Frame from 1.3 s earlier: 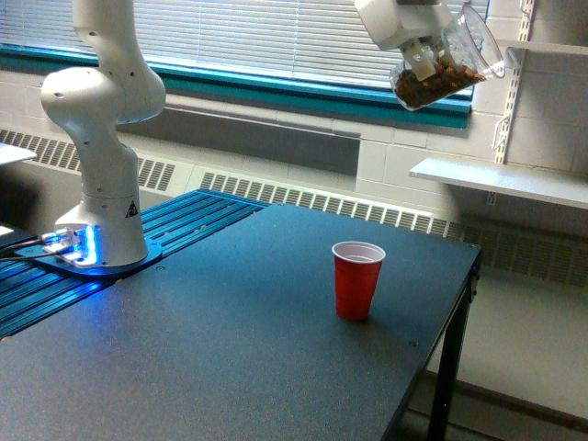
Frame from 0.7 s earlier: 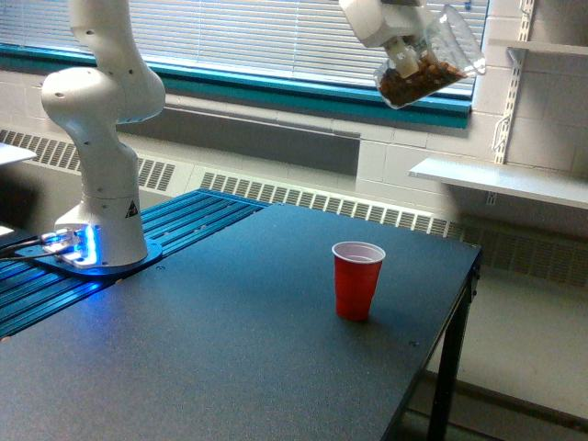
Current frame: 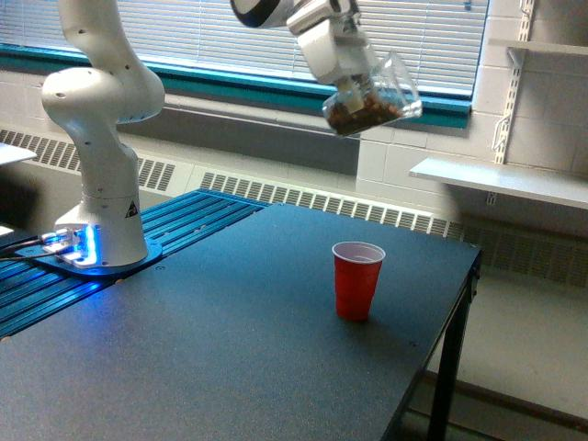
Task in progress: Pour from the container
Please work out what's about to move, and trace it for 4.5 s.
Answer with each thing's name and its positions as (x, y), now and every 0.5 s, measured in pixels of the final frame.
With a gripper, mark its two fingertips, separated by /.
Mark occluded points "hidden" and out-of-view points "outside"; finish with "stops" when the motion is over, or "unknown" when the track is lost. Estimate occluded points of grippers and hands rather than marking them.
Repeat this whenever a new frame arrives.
clear plastic beaker: (372, 96) (344, 127) (331, 147) (320, 164) (314, 179) (316, 191) stops
brown almonds: (361, 114) (333, 142) (321, 160) (311, 176) (306, 190) (310, 201) (313, 207) (317, 211) (324, 219) (333, 233)
gripper: (368, 110)/(370, 110) (340, 139)/(341, 138) (329, 156)/(330, 155) (314, 174)/(315, 174) (310, 186)/(311, 185) (312, 196)/(313, 195) (313, 201)/(314, 200) (313, 203)/(314, 202) (313, 201)/(313, 201) (310, 197)/(311, 197)

